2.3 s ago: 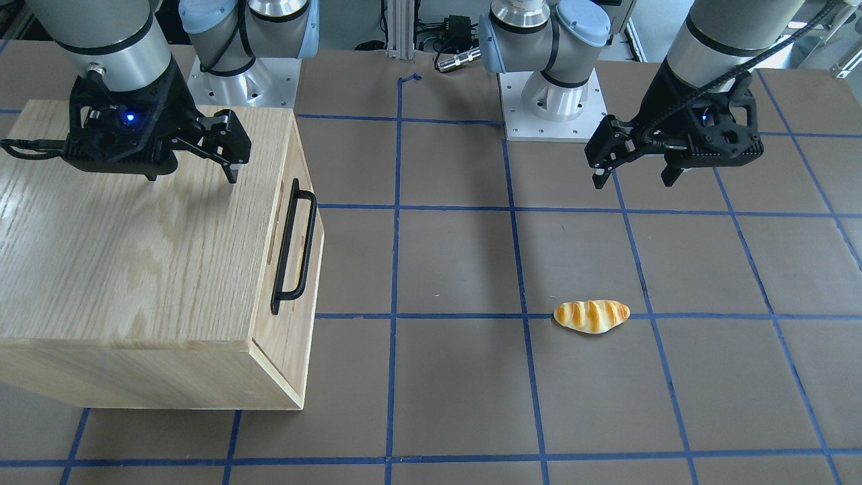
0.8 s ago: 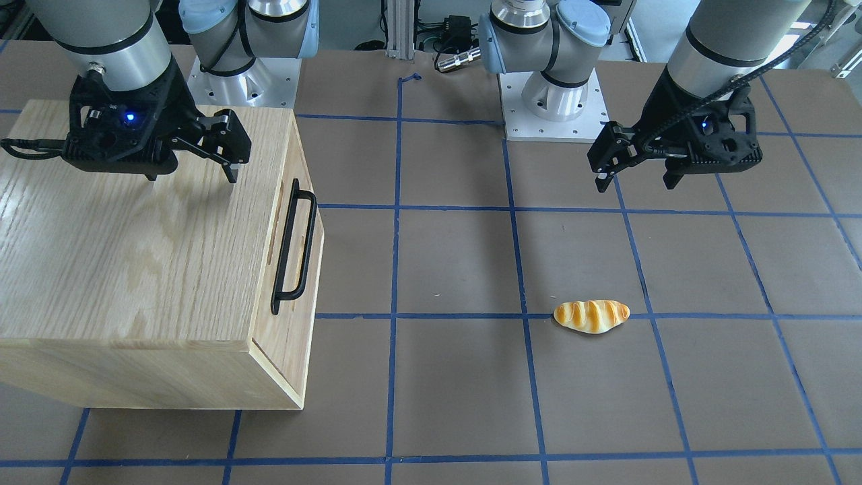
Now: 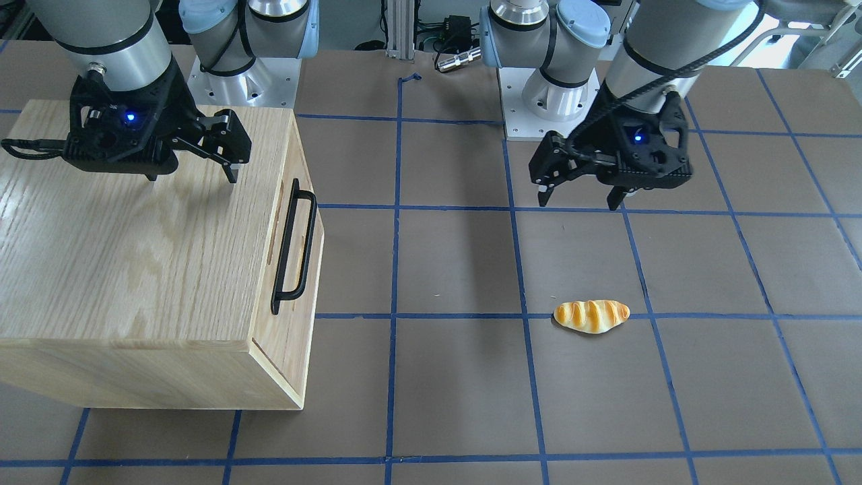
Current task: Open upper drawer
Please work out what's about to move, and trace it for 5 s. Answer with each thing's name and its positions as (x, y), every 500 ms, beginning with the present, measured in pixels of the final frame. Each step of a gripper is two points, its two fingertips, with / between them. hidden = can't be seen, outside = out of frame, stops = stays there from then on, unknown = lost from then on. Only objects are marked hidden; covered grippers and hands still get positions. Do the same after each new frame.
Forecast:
robot's left gripper: (609, 200)/(545, 198) (537, 213)/(473, 203) (489, 224)/(426, 214) (454, 238)/(392, 231) (426, 249)/(365, 244) (400, 244)/(339, 238) (384, 237)/(323, 229) (374, 241)/(314, 231) (370, 243)/(310, 234) stops

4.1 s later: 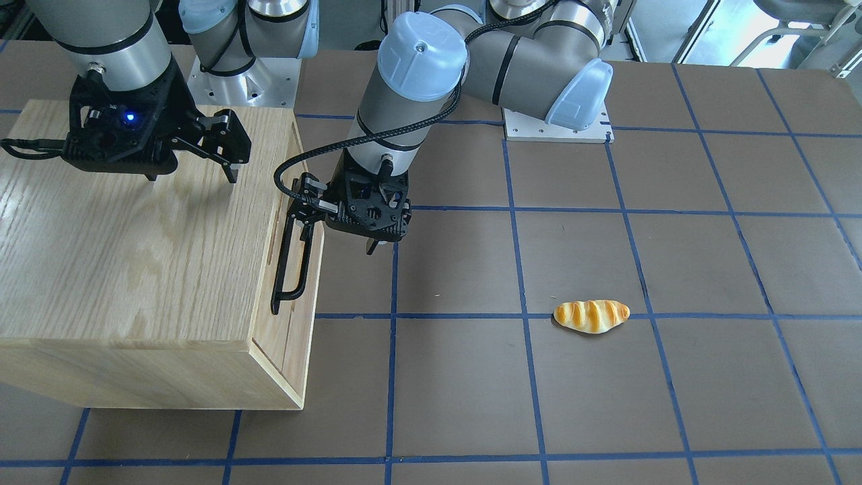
wooden drawer with black handle: (151, 237) (151, 237) (151, 237) (151, 237) (159, 237) (163, 237) (167, 237) (173, 237) (184, 237) (195, 237) (206, 237)
robot's left gripper: (370, 244)/(310, 235) (368, 246)/(309, 236) (369, 248)/(309, 239) (370, 250)/(311, 241) (377, 255)/(319, 246) (382, 258)/(323, 250) (385, 259)/(325, 250) (392, 262)/(332, 253) (401, 267)/(341, 258) (415, 270)/(355, 262) (428, 272)/(367, 264)

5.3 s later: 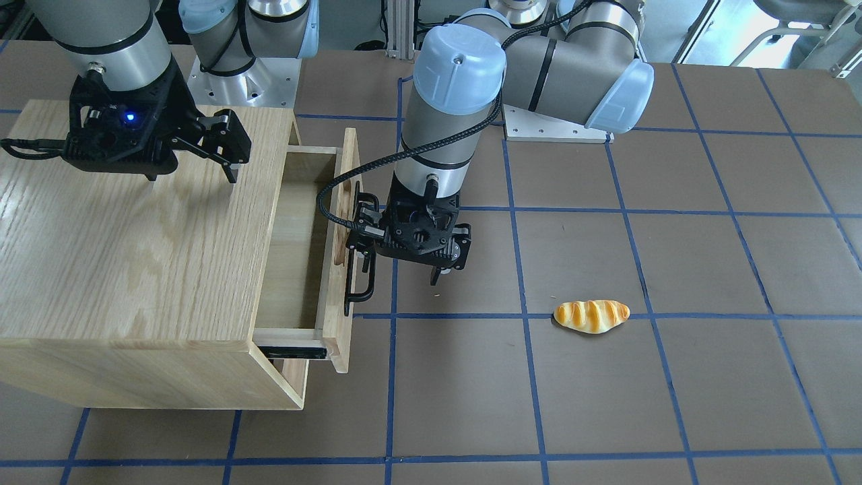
wooden drawer with black handle: (214, 237) (224, 237) (235, 237) (246, 237) (258, 237) (270, 237) stops
robot's left gripper: (433, 274)/(372, 265) (446, 279)/(386, 271) (457, 280)/(396, 272) (467, 281)/(406, 272) (479, 285)/(417, 276) (488, 285)/(427, 276) (493, 281)/(431, 272) (536, 244)/(469, 239) (612, 220)/(544, 224) (650, 185)/(583, 194) (649, 180)/(584, 189)

